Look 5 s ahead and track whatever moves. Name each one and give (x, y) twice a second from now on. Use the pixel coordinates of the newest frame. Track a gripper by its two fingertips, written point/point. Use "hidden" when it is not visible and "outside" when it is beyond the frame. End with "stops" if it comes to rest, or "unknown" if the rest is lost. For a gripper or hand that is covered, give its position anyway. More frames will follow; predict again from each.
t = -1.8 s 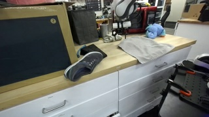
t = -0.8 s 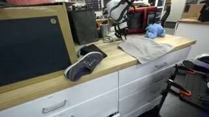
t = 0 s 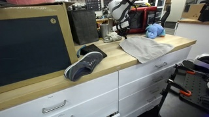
large gray towel: (145, 48) (141, 47) (138, 47) (135, 47) (134, 46) (134, 46) (134, 46) (134, 46) (136, 46) stops
gripper: (126, 39)/(126, 39) (120, 34)/(120, 34) (114, 30)/(112, 30) (113, 27)/(106, 25) (123, 30)/(118, 30) (134, 39)/(134, 39) (148, 41)/(148, 41) (152, 45)/(152, 45) (153, 45)/(153, 45) (161, 43)/(161, 43) (159, 40)/(159, 40)

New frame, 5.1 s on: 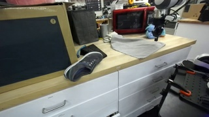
large gray towel: (136, 46) (136, 46) (141, 46) (144, 46) stops
gripper: (156, 41)/(156, 41) (154, 44)/(154, 44) (158, 43)/(158, 43) (164, 43)/(164, 43) (150, 33)/(148, 33) (130, 29)/(121, 28) (120, 32)/(110, 32) (122, 40)/(113, 39) (122, 43)/(113, 42) (127, 45)/(118, 45) (128, 44)/(119, 44)

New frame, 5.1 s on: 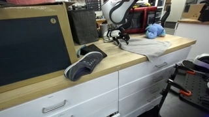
gripper: (127, 44)/(119, 44) (124, 44)/(116, 44) (119, 45)/(112, 43) (117, 47)/(112, 45) (119, 43)/(115, 42) (124, 43)/(119, 42) (122, 43)/(118, 43) (120, 43)/(116, 44) (116, 37)/(112, 41) (111, 37)/(107, 38) (113, 43)/(109, 42)

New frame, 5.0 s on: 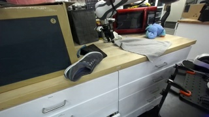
large gray towel: (144, 47) (145, 47) (145, 47) (145, 47) (145, 47) (144, 47) (138, 47) (132, 48) stops
gripper: (113, 43)/(109, 42) (119, 43)/(114, 44) (125, 38)/(119, 42) (127, 38)/(122, 42) (122, 38)/(121, 39) (118, 37)/(118, 37) (111, 36)/(110, 36) (103, 36)/(101, 36) (104, 31)/(99, 30) (113, 31)/(107, 29) (111, 37)/(109, 37)

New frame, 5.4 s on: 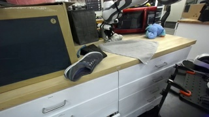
gripper: (109, 40)/(109, 40) (109, 38)/(109, 38) (108, 33)/(107, 33) (111, 24)/(107, 21) (114, 20)/(107, 16) (125, 28)/(117, 27) (129, 33)/(126, 34) (137, 36)/(137, 36) (149, 40)/(149, 40) (152, 45)/(152, 45) (160, 44)/(160, 44)

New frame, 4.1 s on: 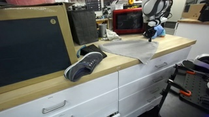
large gray towel: (132, 49) (132, 49) (132, 49) (132, 49) (134, 49) (136, 48) (138, 48) (142, 48) stops
gripper: (150, 41)/(150, 41) (153, 45)/(153, 45) (161, 43)/(161, 43) (154, 42)/(154, 42) (145, 44)/(145, 44) (145, 45)/(145, 45) (152, 45)/(152, 45) (160, 46)/(160, 46) (142, 35)/(140, 35) (124, 34)/(124, 34) (124, 38)/(124, 38)

